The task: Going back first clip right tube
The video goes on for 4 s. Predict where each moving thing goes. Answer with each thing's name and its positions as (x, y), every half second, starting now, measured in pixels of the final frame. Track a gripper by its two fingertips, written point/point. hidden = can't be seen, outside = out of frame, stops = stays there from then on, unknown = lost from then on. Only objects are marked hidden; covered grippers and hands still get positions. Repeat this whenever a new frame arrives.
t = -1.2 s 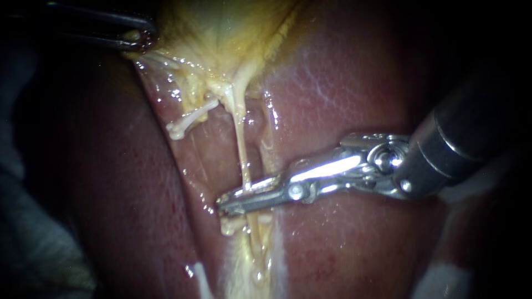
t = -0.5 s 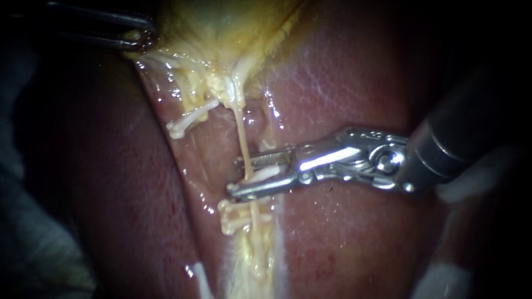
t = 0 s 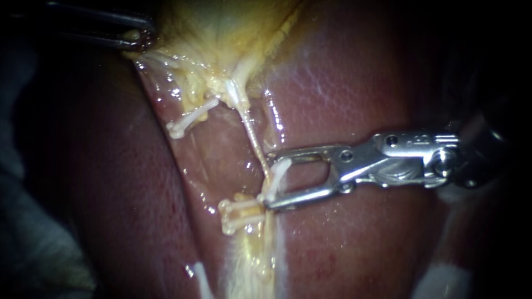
white surgical clip: (274, 180) (290, 173) (258, 182) (237, 188) (241, 185) (246, 183) (252, 184) (259, 188) (263, 190)
thin pale tissue tube: (263, 161) (277, 159) (250, 161) (232, 162) (237, 162) (241, 161) (248, 164) (257, 170) (262, 173)
yellow-green gallbladder: (223, 35) (223, 35) (223, 35) (223, 35) (223, 35) (223, 35) (229, 38) (240, 43) (246, 46)
left gripper: (153, 30)/(150, 44) (153, 30)/(150, 44) (154, 30)/(151, 44) (155, 30)/(151, 44) (155, 30)/(151, 44) (155, 30)/(151, 44) (165, 36)/(161, 50) (182, 46)/(178, 60) (193, 51)/(188, 66)
right gripper: (270, 158)/(263, 203) (288, 147)/(282, 196) (253, 159)/(248, 208) (231, 167)/(227, 214) (239, 163)/(235, 209) (247, 160)/(242, 205) (268, 153)/(265, 201) (297, 145)/(297, 197) (315, 140)/(317, 195)

